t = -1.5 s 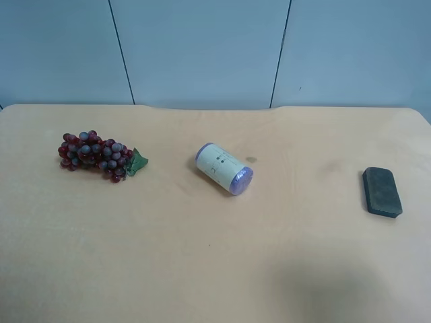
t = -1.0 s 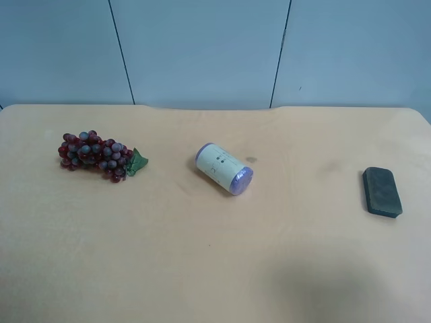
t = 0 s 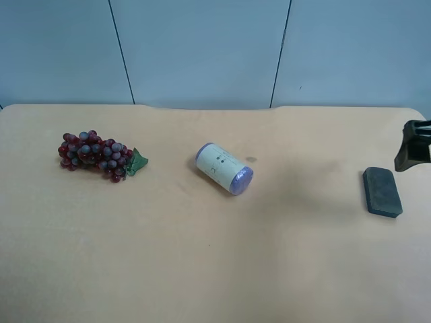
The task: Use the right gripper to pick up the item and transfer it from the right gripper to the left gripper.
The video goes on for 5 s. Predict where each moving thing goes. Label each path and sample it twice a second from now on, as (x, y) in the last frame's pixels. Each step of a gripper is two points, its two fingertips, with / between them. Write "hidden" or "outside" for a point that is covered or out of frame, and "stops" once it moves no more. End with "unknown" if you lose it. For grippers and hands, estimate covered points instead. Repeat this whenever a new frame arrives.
dark felt board eraser: (383, 192) (383, 192) (383, 192) (383, 193) (384, 193) (385, 194) (390, 172) (374, 142) (313, 142) (268, 158) (223, 174)
right gripper: (398, 170)/(430, 180) (385, 176)/(429, 188) (373, 182)/(426, 195) (366, 189)/(422, 201) (367, 196)/(415, 204) (369, 203)/(409, 207) (373, 185)/(411, 187) (359, 158)/(397, 156) (308, 166)/(335, 147) (272, 183)/(290, 155) (235, 201)/(246, 164)

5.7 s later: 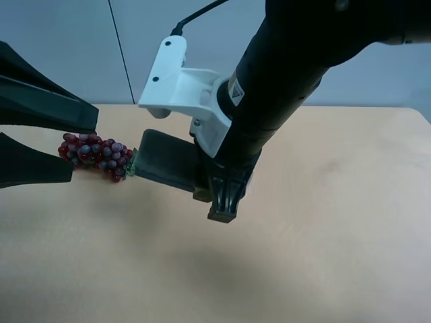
dark felt board eraser: (183, 166) (137, 173) (111, 167) (85, 161) (88, 163) (92, 158) (93, 157) (93, 160) (93, 161) (93, 162) (94, 158)
left gripper: (96, 120)/(71, 172) (95, 123)/(75, 175) (92, 131)/(73, 172) (90, 138)/(70, 169) (84, 155)/(74, 168) (86, 150)/(76, 163) (86, 150)/(76, 163) (85, 153)/(75, 165) (84, 154)/(75, 167) (84, 155)/(75, 168) (86, 151)/(77, 164)
right gripper: (203, 199)/(213, 153) (161, 211)/(174, 157) (136, 210)/(152, 151) (111, 209)/(130, 146) (111, 211)/(131, 147) (100, 225)/(136, 129) (181, 209)/(213, 111) outside outside outside outside

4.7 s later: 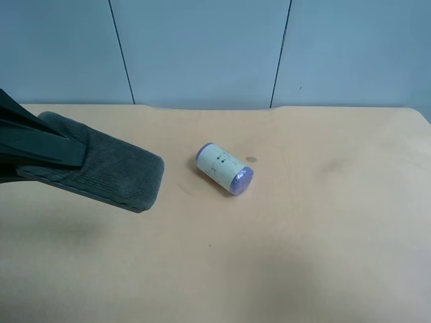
dark felt board eraser: (92, 162) (95, 155) (98, 148) (109, 156) (129, 147) (135, 173) (138, 207) (137, 213) stops
left gripper: (84, 155)/(75, 168) (88, 149)/(78, 161) (91, 142)/(82, 154) (103, 150)/(94, 160) (125, 141)/(116, 151) (140, 165)/(127, 176) (153, 196)/(137, 208) (138, 152)/(105, 162) (72, 83)/(52, 100) (8, 18)/(0, 42) outside

